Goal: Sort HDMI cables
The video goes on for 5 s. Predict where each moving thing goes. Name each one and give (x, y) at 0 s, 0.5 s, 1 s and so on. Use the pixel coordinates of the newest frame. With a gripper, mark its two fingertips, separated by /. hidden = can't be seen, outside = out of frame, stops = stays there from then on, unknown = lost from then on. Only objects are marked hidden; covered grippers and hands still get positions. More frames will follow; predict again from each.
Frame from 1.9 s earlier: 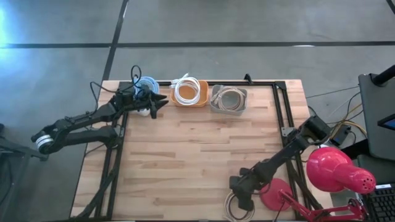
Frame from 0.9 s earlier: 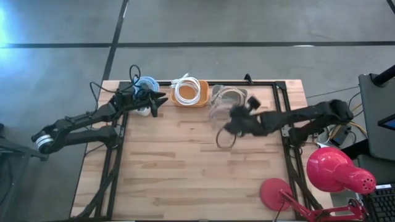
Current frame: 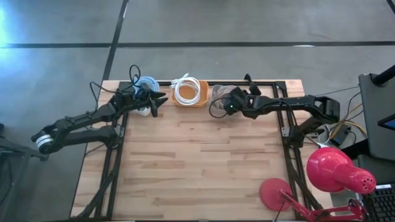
robot's left gripper: (165, 93)/(167, 97) (165, 93)/(167, 97) (163, 90)/(166, 95) (157, 91)/(158, 93) (154, 102)/(154, 102) (153, 106)/(153, 106) (154, 110)/(154, 110) (156, 111)/(156, 111) (158, 124)/(158, 124) (159, 130)/(159, 130) (159, 132)/(159, 132)
robot's right gripper: (237, 94)/(238, 93) (238, 91)/(243, 87) (241, 88)/(246, 84) (237, 104)/(238, 101) (246, 116)/(246, 115) (248, 120)/(248, 119) (250, 127)/(250, 126) stops

